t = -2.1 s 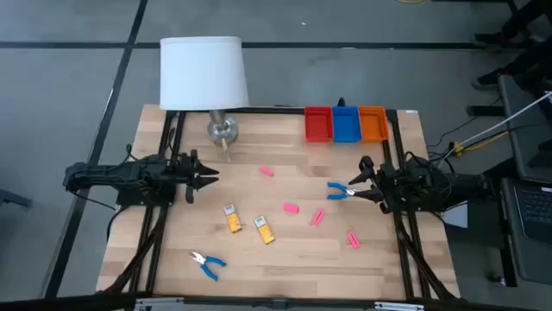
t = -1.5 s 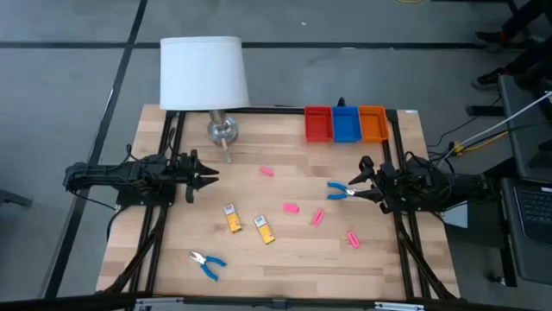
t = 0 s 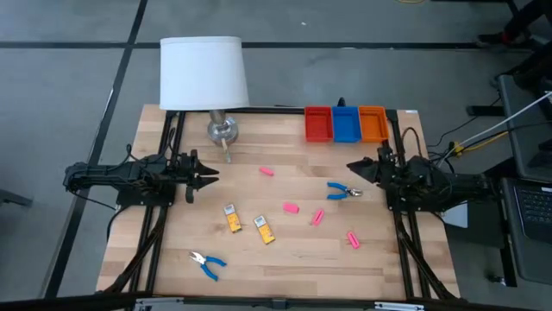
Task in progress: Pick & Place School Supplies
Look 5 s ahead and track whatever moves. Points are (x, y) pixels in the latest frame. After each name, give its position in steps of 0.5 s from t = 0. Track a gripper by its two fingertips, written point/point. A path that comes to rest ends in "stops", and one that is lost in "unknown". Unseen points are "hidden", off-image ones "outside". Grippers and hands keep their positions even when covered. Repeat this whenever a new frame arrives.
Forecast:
robot's left gripper: (219, 174)/(219, 179) (211, 146)/(211, 149) (188, 157)/(181, 159) (228, 157)/(227, 161) (215, 215)/(214, 224) (202, 216)/(209, 219) (228, 185)/(238, 182) (217, 161)/(229, 157) (219, 157)/(231, 154) (222, 155)/(233, 152) (225, 155)/(228, 154)
robot's right gripper: (351, 167)/(348, 165) (373, 153)/(365, 151) (377, 161)/(369, 154) (390, 170)/(378, 163) (380, 173)/(369, 166) (378, 167)/(367, 161) (380, 166)/(370, 160) (378, 176)/(368, 167) stops

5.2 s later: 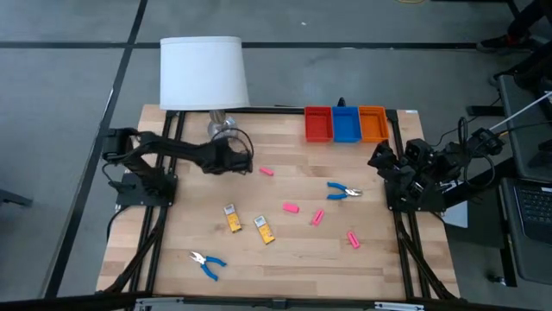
yellow box with grey tab: hidden (279, 177) (291, 181) (297, 184) (293, 185) (290, 184) (292, 182) (292, 181) (292, 181) (295, 181) (342, 159)
robot's left gripper: (232, 160)/(233, 159) (279, 180)/(279, 181) (297, 185)/(297, 185) (297, 189)/(298, 189) (296, 190)/(297, 191) (291, 189)/(291, 190) (292, 186)/(293, 187) (293, 185)/(293, 186) (293, 185)/(294, 185) (288, 192)/(289, 196) (237, 202)/(240, 207)
robot's right gripper: (377, 172)/(368, 164) (349, 188)/(342, 182) (324, 186)/(317, 178) (304, 183)/(300, 176) (304, 182)/(300, 175) (303, 178)/(301, 171) (301, 175)/(299, 168) (286, 177)/(284, 170) (286, 173)/(285, 171) (288, 169)/(288, 168) (338, 152)/(338, 152)

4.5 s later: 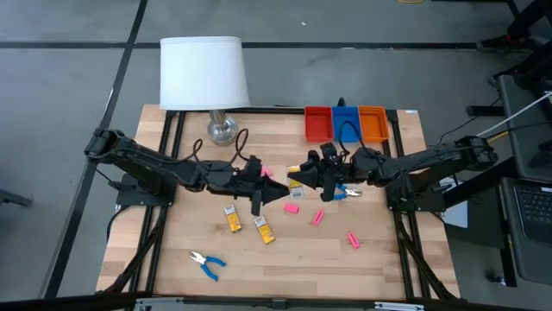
yellow box with grey tab: (295, 181) (342, 159) hidden hidden hidden hidden hidden hidden hidden (370, 119) (370, 119)
robot's left gripper: (288, 192)/(289, 196) (237, 202)/(240, 207) (233, 197)/(236, 201) (234, 195)/(238, 199) (236, 197)/(238, 200) (233, 204)/(235, 207) (231, 207)/(233, 210) (231, 208)/(233, 211) (231, 208)/(233, 211) (231, 205)/(233, 208) (219, 212)/(221, 215)
robot's right gripper: (288, 169)/(288, 168) (338, 152)/(338, 152) (372, 131)/(373, 131) (380, 123)/(381, 123) (384, 116)/(385, 116) (388, 115)/(388, 115) (385, 113)/(387, 114) (383, 113)/(385, 114) (373, 115)/(377, 117) (337, 116)/(342, 116) (306, 207)/(308, 205)

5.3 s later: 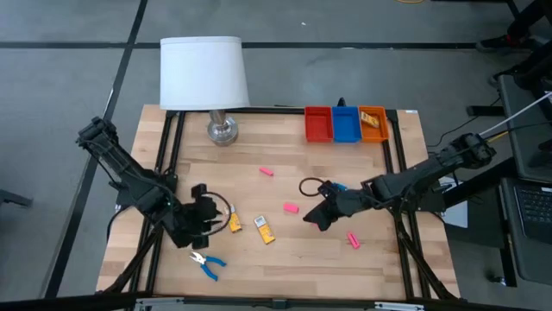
yellow box with grey tab: (233, 219) (233, 219) hidden hidden hidden hidden hidden hidden (277, 188) hidden hidden
robot's left gripper: (222, 215)/(223, 221) (232, 210)/(223, 223) (235, 216)/(223, 224) (237, 216)/(224, 223) (237, 213)/(226, 220) (238, 214)/(233, 219) (272, 194)/(271, 202) (281, 185)/(280, 193) stops
robot's right gripper: (303, 218)/(305, 217) (300, 212)/(301, 210) (301, 209)/(303, 208) (302, 208)/(303, 207) (302, 206)/(304, 205) (302, 205)/(304, 203) (298, 201)/(300, 200) (292, 191)/(295, 191) (289, 186)/(294, 187) (285, 186)/(290, 187) (277, 190)/(280, 189)

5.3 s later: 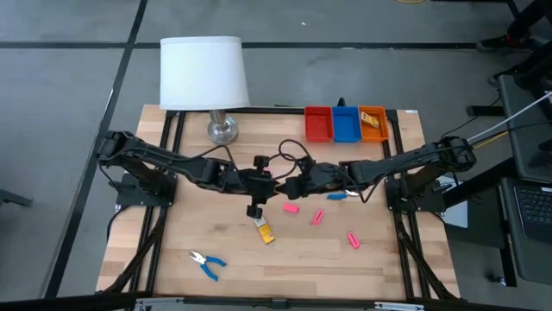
robot's left gripper: (279, 185)/(278, 194) (248, 184)/(250, 196) (231, 188)/(235, 198) (231, 181)/(236, 189) (232, 180)/(238, 187) (232, 179)/(238, 186) (233, 178)/(238, 186) (224, 190)/(229, 197) (239, 222)/(240, 233) (256, 221)/(247, 227) (267, 215)/(258, 221)
robot's right gripper: (276, 189)/(278, 188) (289, 176)/(291, 176) (351, 137)/(354, 137) (375, 128)/(378, 129) (379, 126)/(382, 127) (378, 129)/(384, 129) (368, 121)/(383, 123) (326, 170)/(333, 167) (320, 199)/(325, 195) (320, 196)/(325, 193) (321, 194)/(326, 191)

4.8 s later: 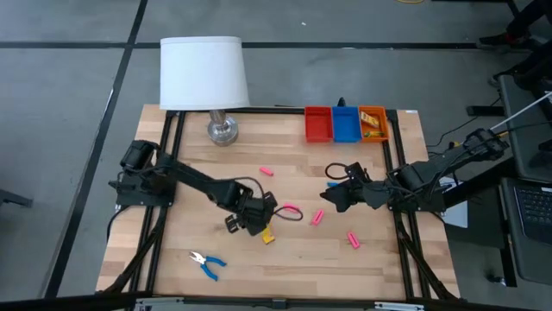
yellow box with grey tab: (265, 230) (265, 230) (265, 230) (265, 230) (265, 228) (276, 203) (286, 178) (289, 172) stops
robot's left gripper: (265, 216)/(256, 221) (271, 219)/(261, 227) (272, 225)/(260, 235) (273, 226)/(260, 235) (268, 229)/(259, 236) (271, 211)/(266, 219) (289, 169)/(288, 179) stops
robot's right gripper: (321, 194)/(326, 191) (321, 194)/(326, 191) (321, 192)/(326, 191) (321, 192)/(326, 190) (321, 192)/(326, 190) (320, 191)/(325, 190) (317, 182)/(322, 183) (309, 177)/(316, 178) (294, 175)/(300, 176) (294, 175)/(298, 176) (290, 177)/(293, 178)

